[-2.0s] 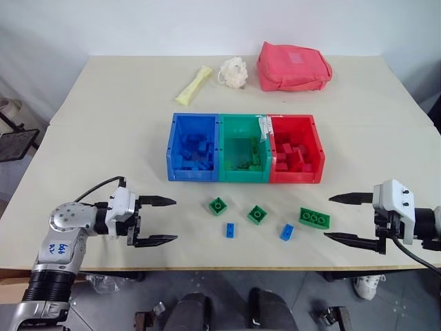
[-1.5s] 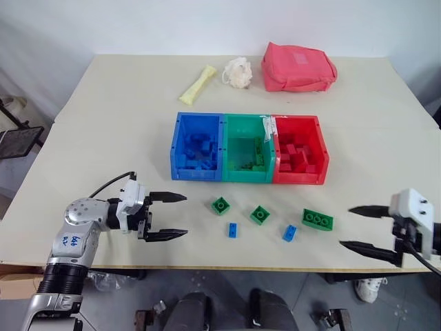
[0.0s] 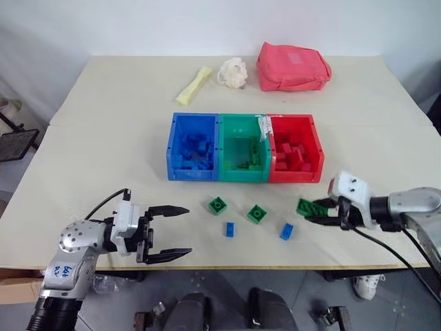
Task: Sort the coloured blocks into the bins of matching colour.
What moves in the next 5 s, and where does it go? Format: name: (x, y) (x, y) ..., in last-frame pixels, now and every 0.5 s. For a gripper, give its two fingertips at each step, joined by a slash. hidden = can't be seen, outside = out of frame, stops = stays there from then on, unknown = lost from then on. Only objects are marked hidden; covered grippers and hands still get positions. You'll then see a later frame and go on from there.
long green brick: (312, 209) (258, 138) (236, 143) (240, 143) (241, 143) (243, 144) (241, 143) (241, 143) hidden (234, 143) (238, 143)
small blue brick: (287, 232) (283, 231) (285, 231) (285, 231) (287, 232) (287, 226) (268, 200) (224, 161) (185, 150) (186, 142) (191, 142)
left gripper: (189, 211)/(192, 250) (194, 199)/(197, 235) (197, 193)/(199, 229) (192, 199)/(192, 234) (192, 203)/(192, 238) (189, 211)/(193, 248) (193, 205)/(198, 240) (191, 190)/(201, 222) (169, 161)/(190, 187) (187, 181)/(197, 214) (193, 201)/(194, 235)
right gripper: (311, 202)/(305, 218) (263, 129)/(251, 148) (267, 136)/(256, 165) (326, 204)/(322, 237) (302, 208)/(299, 241) (285, 217)/(283, 234) (270, 192)/(265, 208) (227, 150)/(218, 167) (191, 119)/(181, 143) (235, 146)/(227, 180) (292, 201)/(290, 234)

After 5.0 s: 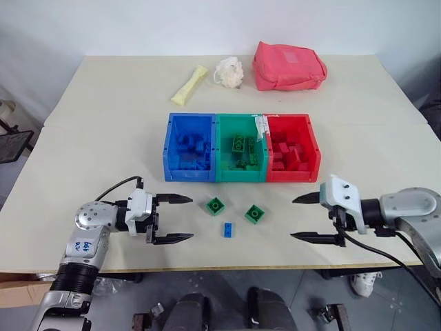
square green brick: (254, 214) (254, 214) (251, 212) (247, 173) (245, 160) (245, 160) (245, 160) (248, 160) stops
square green brick: (215, 206) (215, 206) (215, 206) (215, 206) (215, 206) (215, 206) (215, 206) (218, 205) (222, 202) stops
left gripper: (193, 201)/(194, 235) (196, 205)/(197, 240) (194, 213)/(198, 250) (197, 189)/(205, 224) (198, 160)/(212, 193) (190, 189)/(196, 223) (187, 212)/(192, 246) (212, 217)/(222, 253) (230, 212)/(238, 246) (232, 212)/(238, 246) (234, 221)/(238, 237)
right gripper: (292, 201)/(290, 234) (265, 199)/(262, 230) (255, 205)/(250, 221) (253, 162)/(244, 182) (253, 128)/(239, 157) (271, 181)/(271, 217) (286, 197)/(292, 233) (291, 192)/(299, 229) (295, 195)/(302, 232) stops

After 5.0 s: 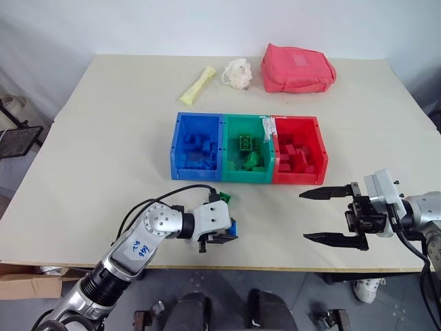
small blue brick: (232, 228) (225, 180) (204, 136) (205, 146) (206, 146) (205, 146) (206, 146) (207, 146) hidden hidden (205, 146)
square green brick: (223, 200) (223, 200) (223, 201) (221, 201) (222, 201) (222, 201) (222, 200) (228, 190) (254, 144) (236, 154) (236, 153)
left gripper: (234, 221)/(238, 237) (224, 173)/(234, 187) (199, 128)/(215, 142) (187, 142)/(209, 167) (184, 187)/(193, 218) (193, 200)/(203, 230) (218, 194)/(230, 218) (230, 182)/(241, 196) (251, 135)/(268, 150) (247, 130)/(263, 157) (173, 174)/(181, 205)
right gripper: (298, 196)/(303, 235) (302, 169)/(298, 206) (303, 141)/(293, 175) (303, 143)/(294, 177) (300, 156)/(294, 190) (300, 160)/(295, 194) (301, 165)/(296, 200) (305, 165)/(298, 200) (314, 159)/(302, 192) (319, 158)/(306, 190) (337, 179)/(330, 211)

